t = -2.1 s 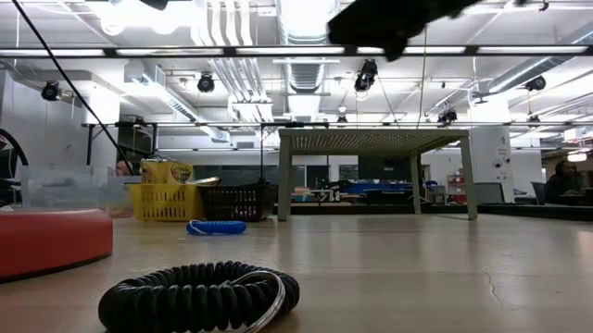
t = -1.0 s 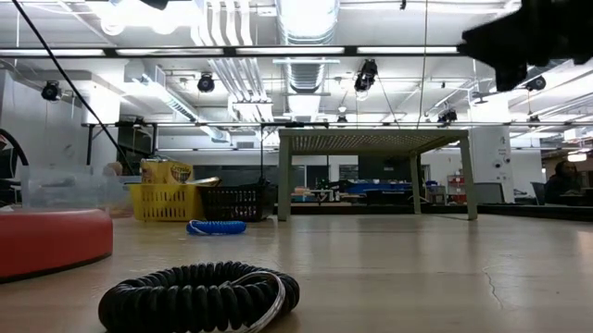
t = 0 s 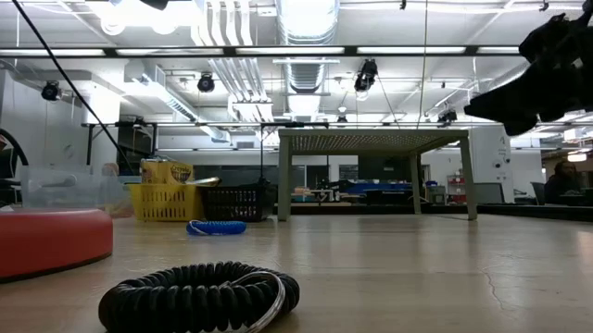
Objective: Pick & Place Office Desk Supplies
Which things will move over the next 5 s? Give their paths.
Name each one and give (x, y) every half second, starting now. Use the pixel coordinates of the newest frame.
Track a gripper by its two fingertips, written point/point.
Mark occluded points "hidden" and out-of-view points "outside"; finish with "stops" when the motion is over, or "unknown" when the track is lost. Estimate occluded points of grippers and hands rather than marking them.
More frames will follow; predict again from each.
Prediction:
robot's left gripper: outside outside outside outside (215, 53)/(215, 50) (221, 77)/(224, 71) (230, 112)/(232, 106) (247, 149)/(252, 143) (237, 203)/(244, 201) (226, 216)/(241, 214) (212, 232)/(225, 232)
robot's right gripper: (470, 107)/(465, 112) (464, 99)/(462, 104) (464, 84)/(465, 90) (464, 88)/(464, 94) stops

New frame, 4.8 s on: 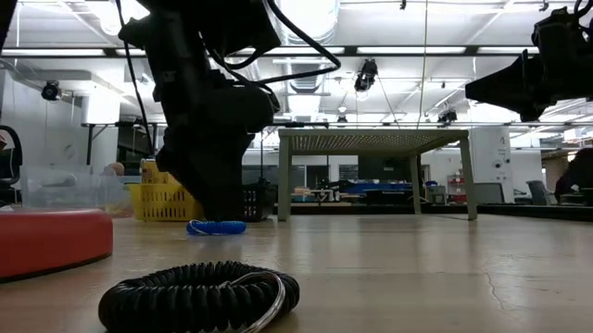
blue coiled keychain: (216, 228) (213, 228) (215, 216) (233, 155) (237, 133) (235, 169) (238, 190) (244, 201) stops
robot's left gripper: (222, 220)/(235, 218) (211, 239)/(223, 237) (219, 236)/(223, 235) (251, 144)/(255, 141) (250, 121)/(254, 120) (247, 172)/(252, 172) (245, 179)/(252, 179) (243, 180)/(255, 179) (248, 118)/(258, 112) (242, 39)/(246, 23) (248, 68)/(246, 46)

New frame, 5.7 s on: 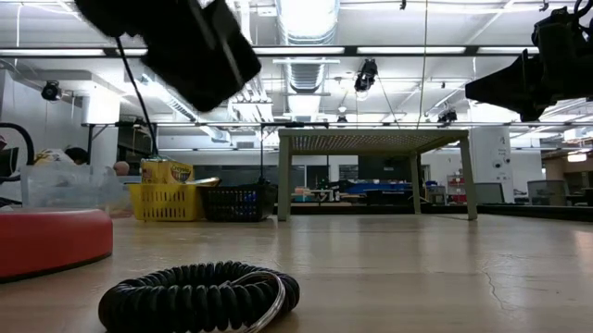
black coiled keychain: (199, 297) (196, 296) (194, 296) (191, 295) (189, 295) (187, 291) (188, 261) (227, 164) (276, 137) (274, 138) (247, 155)
robot's left gripper: (232, 86)/(200, 49) (192, 229)/(152, 217) (216, 254)/(177, 248) (228, 255)/(197, 252) (218, 305)/(184, 317) (215, 304)/(193, 312) (208, 266)/(200, 267) (252, 173)/(249, 169) (280, 144)/(281, 140) (277, 141)/(279, 139) (241, 160)/(244, 160)

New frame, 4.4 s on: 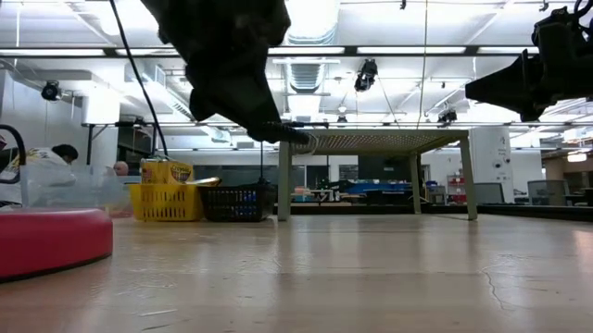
black coiled keychain: (280, 135) (253, 152) (237, 169) (237, 184) (236, 193) stops
robot's left gripper: (278, 139)/(280, 136) (254, 156)/(257, 155) (229, 162)/(233, 162) (231, 187)/(234, 187) (230, 187)/(240, 187) (232, 186)/(243, 185) (258, 141)/(267, 139) (273, 54)/(276, 49) (289, 42)/(288, 36) (237, 35)/(236, 35) (165, 24)/(165, 24)

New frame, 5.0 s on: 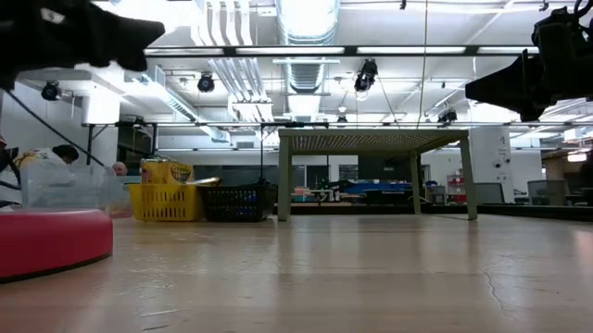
robot's left gripper: (165, 24)/(165, 24) (133, 46)/(132, 46) (113, 52)/(113, 52) (103, 64)/(103, 64) (115, 79)/(115, 79) stops
robot's right gripper: (464, 90)/(464, 95) (464, 90)/(464, 95) (464, 90)/(464, 95) (464, 91)/(464, 96) (464, 91)/(464, 96) (464, 91)/(464, 96) (464, 91)/(464, 96) (464, 91)/(464, 96) (464, 91)/(464, 96) (464, 91)/(464, 96) (478, 44)/(471, 52)

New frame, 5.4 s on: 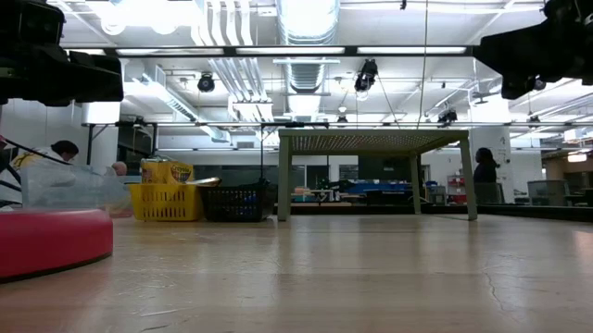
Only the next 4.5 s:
robot's right gripper: (478, 45)/(470, 54) (497, 39)/(484, 43) (461, 88)/(454, 91) (364, 100)/(363, 100) (283, 148)/(287, 146) (245, 170)/(255, 161) (243, 191)/(251, 179) (240, 197)/(246, 186) (244, 195)/(247, 191) (248, 191)/(248, 191)

